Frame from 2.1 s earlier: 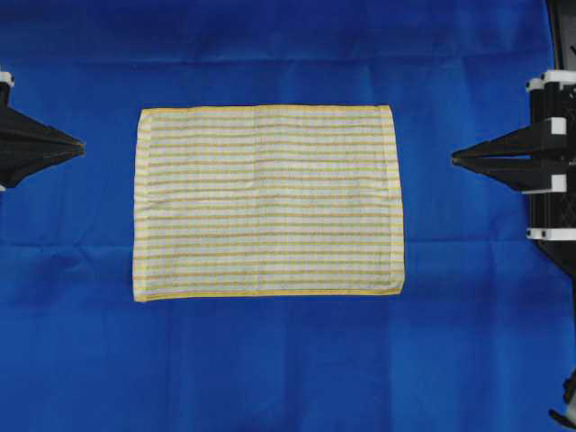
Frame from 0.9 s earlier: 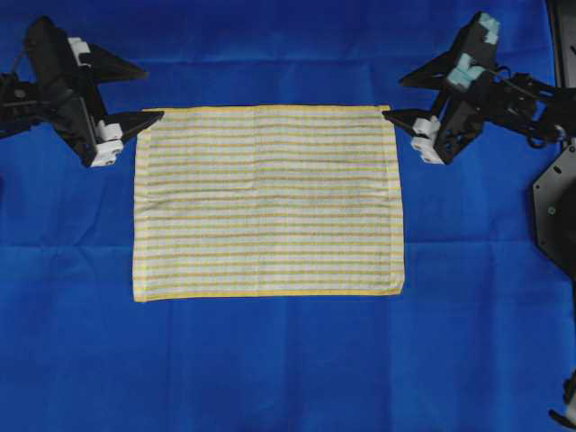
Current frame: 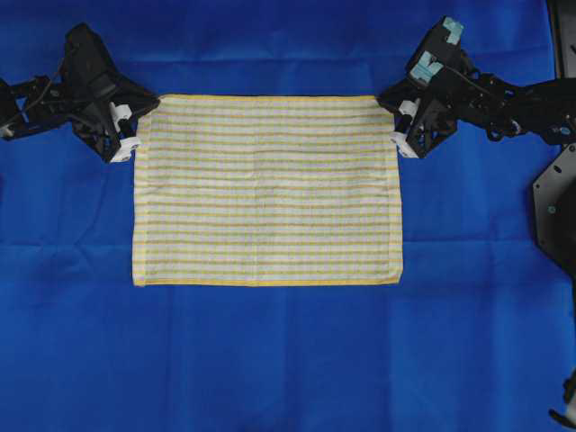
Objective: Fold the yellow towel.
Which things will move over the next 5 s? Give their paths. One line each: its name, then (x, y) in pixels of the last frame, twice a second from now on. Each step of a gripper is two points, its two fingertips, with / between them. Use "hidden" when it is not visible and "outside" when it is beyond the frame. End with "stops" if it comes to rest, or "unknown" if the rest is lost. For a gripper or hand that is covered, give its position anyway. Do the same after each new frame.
yellow striped towel: (267, 190) (266, 187) (266, 184) (266, 208) (265, 232) (265, 232) (265, 234) (265, 234) (265, 234) (266, 232) (266, 228)
robot's left gripper: (148, 102)/(151, 107) (146, 95)/(149, 100) (148, 93)/(151, 98) (151, 159)/(152, 165) (143, 231)/(143, 238) (145, 239)/(144, 246) (150, 217)/(149, 259) (151, 167)/(155, 205) (149, 165)/(155, 202) (149, 169)/(156, 200) (150, 183)/(151, 187)
robot's right gripper: (384, 102)/(389, 96) (384, 94)/(389, 88) (389, 91)/(394, 85) (392, 157)/(396, 150) (395, 233)/(397, 225) (393, 249)/(395, 241) (385, 273)/(393, 227) (380, 214)/(396, 170) (382, 196)/(402, 156) (382, 196)/(398, 165) (387, 184)/(390, 178)

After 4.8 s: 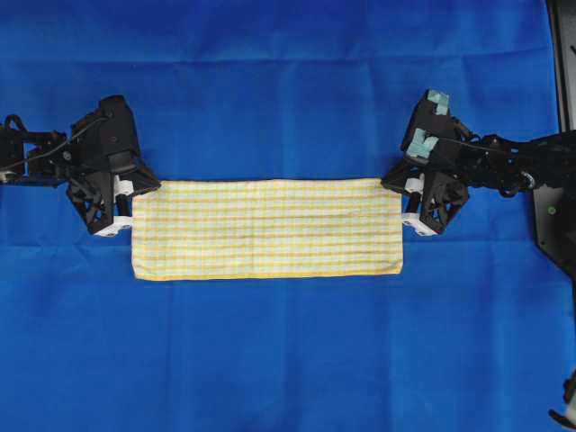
yellow striped towel: (266, 229) (265, 227) (264, 204) (281, 178) (308, 148) (327, 145) (331, 147) (333, 150) (328, 153) (300, 163) (280, 171)
robot's left gripper: (150, 183)/(151, 187) (145, 178)/(146, 182) (136, 163)/(137, 168) (153, 197)/(153, 202) (229, 251)/(229, 257) (329, 276)/(328, 282) (358, 278)/(357, 284) (381, 280)/(380, 286) (331, 272)/(330, 278) (281, 272)/(281, 278) (274, 259)/(271, 291)
robot's right gripper: (388, 184)/(391, 178) (386, 178)/(389, 172) (397, 165)/(400, 159) (389, 121)/(392, 115) (363, 41)/(368, 36) (331, 8)/(335, 3) (330, 9)/(335, 4) (348, 12)/(353, 7) (296, 20)/(300, 14) (258, 28)/(262, 22) (252, 35)/(256, 28)

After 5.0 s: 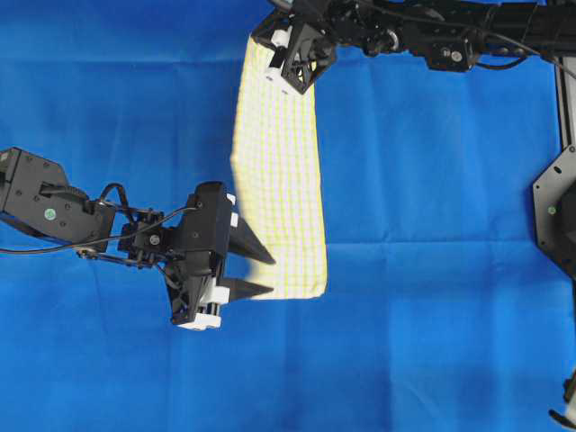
yellow striped towel: (280, 171) (271, 170) (271, 170) (271, 170) (271, 170) (271, 168) (273, 159) (273, 156) (273, 154) (273, 175) (273, 199)
robot's left gripper: (274, 260)/(272, 290) (243, 231)/(240, 275) (207, 143)/(212, 189) (198, 120)/(206, 169) (209, 47)/(232, 95) (217, 24)/(245, 62) (225, 29)/(236, 42) (232, 30)/(235, 35) (233, 27)/(236, 31) (236, 81)/(238, 86) (233, 179)/(234, 185)
robot's right gripper: (252, 34)/(257, 28) (253, 47)/(277, 12) (325, 94)/(344, 52) (336, 116)/(355, 68) (310, 67)/(340, 27) (299, 59)/(330, 27) (309, 44)/(316, 38) (311, 41)/(317, 36) (317, 32)/(323, 28) (311, 84)/(317, 78) (320, 175)/(324, 168)

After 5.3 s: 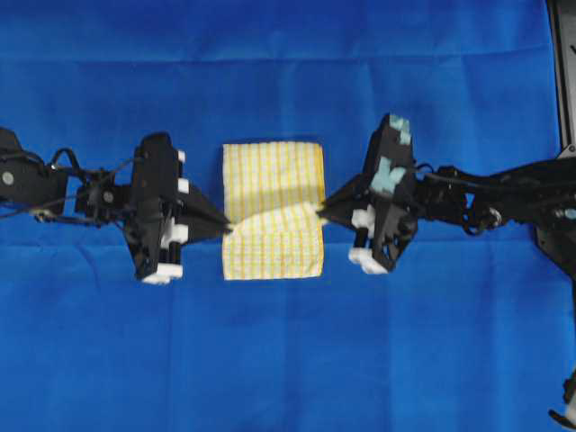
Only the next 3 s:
robot's left gripper: (229, 224)/(229, 230) (228, 234)/(228, 240) (231, 235)/(231, 241) (231, 218)/(229, 268) (188, 204)/(184, 251) (115, 174)/(105, 226) (76, 168)/(67, 218)
robot's right gripper: (321, 212)/(324, 205) (314, 230)/(317, 222) (312, 240)/(316, 232) (303, 266)/(319, 222) (358, 247)/(363, 197) (438, 229)/(433, 173) (465, 225)/(459, 172)

